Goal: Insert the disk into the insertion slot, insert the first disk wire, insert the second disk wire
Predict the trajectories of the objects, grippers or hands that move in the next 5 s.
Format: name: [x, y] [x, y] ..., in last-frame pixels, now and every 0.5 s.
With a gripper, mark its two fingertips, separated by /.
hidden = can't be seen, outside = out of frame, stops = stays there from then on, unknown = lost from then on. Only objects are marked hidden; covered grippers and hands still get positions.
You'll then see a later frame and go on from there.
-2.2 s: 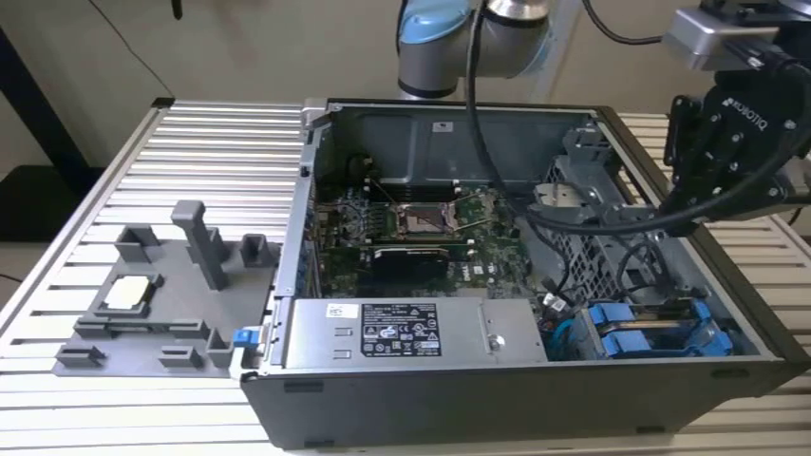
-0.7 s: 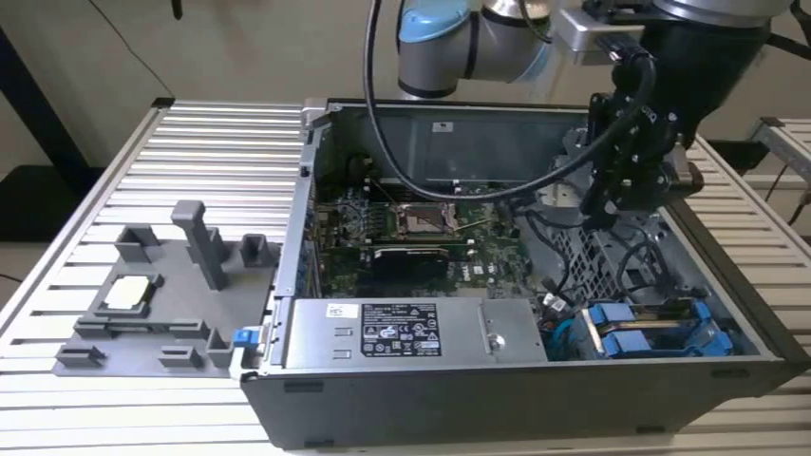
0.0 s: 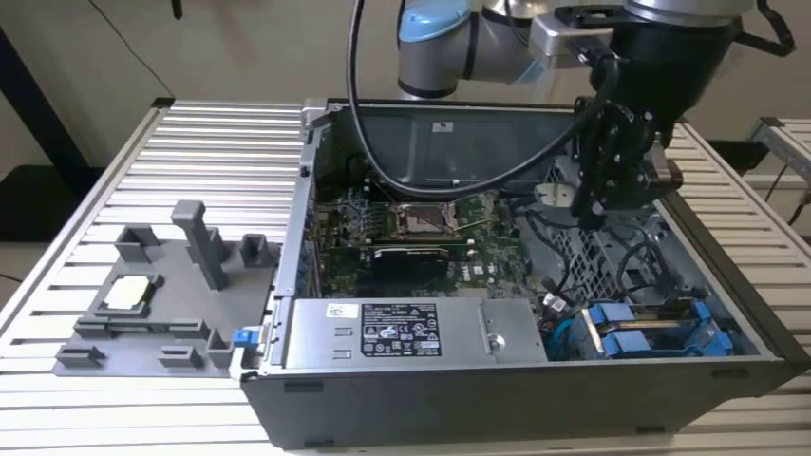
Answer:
black disk cable: [558, 231] [558, 231] [558, 231] [558, 231] [558, 231] [558, 231] [558, 231] [560, 231] [562, 232] [565, 234] [573, 240]
gripper: [582, 215]/[589, 226] [583, 213]/[590, 224] [578, 212]/[585, 223] [575, 216]/[583, 227] [578, 219]/[586, 229] [580, 219]/[588, 230] [580, 220]/[588, 229] [583, 223]/[585, 227] [583, 223]/[585, 227] [589, 236]/[592, 240] [598, 254]/[602, 259]

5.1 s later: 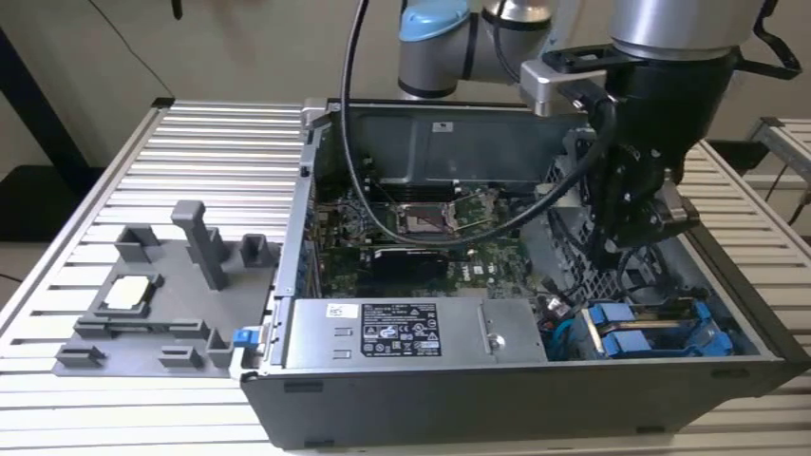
black disk cable: [574, 241] [589, 247] [601, 250] [606, 251] [607, 251] stops
gripper: [601, 258]/[604, 263] [613, 278]/[617, 283] [633, 282]/[637, 287] [646, 278]/[650, 284] [638, 266]/[641, 271] [638, 270]/[641, 276] [644, 275]/[647, 281] [648, 278]/[651, 284] [647, 280]/[650, 286] [651, 282]/[655, 288] [652, 284]/[656, 290]

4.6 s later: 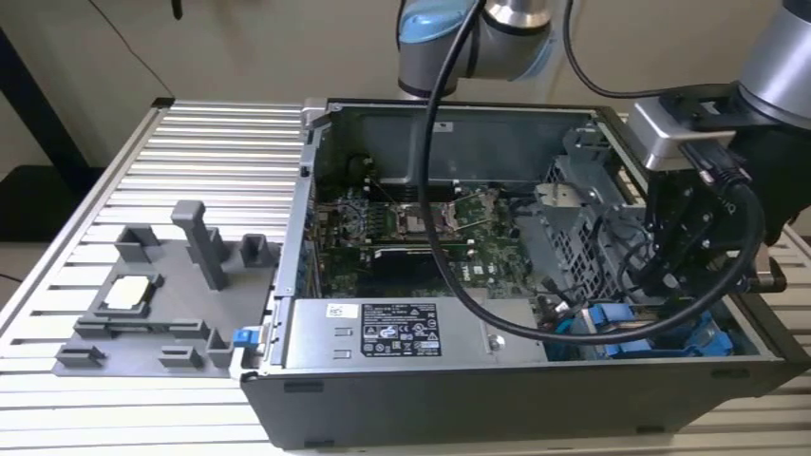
gripper: [652, 282]/[656, 288] [652, 284]/[655, 290] [656, 288]/[659, 294] [660, 290]/[663, 296] [659, 290]/[662, 296] [656, 289]/[659, 295] [655, 292]/[658, 298] [652, 294]/[655, 300] [651, 295]/[653, 301] stops

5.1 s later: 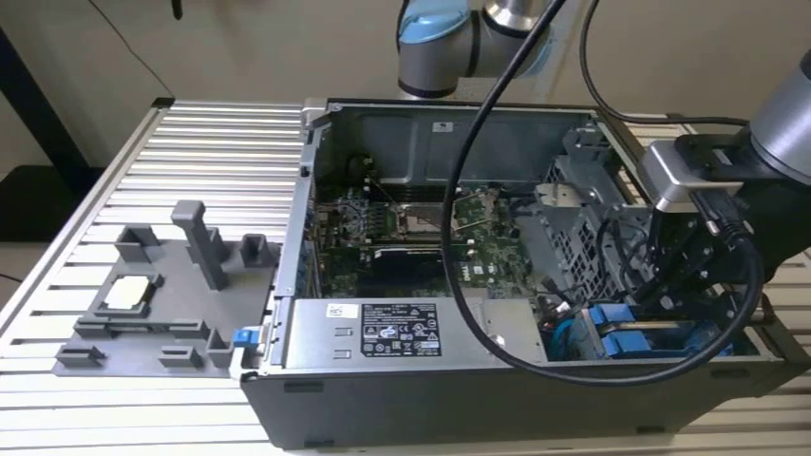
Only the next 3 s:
gripper: [649, 301]/[652, 307] [648, 300]/[652, 307] [648, 296]/[654, 310] [656, 286]/[663, 300] [668, 271]/[676, 286] stops

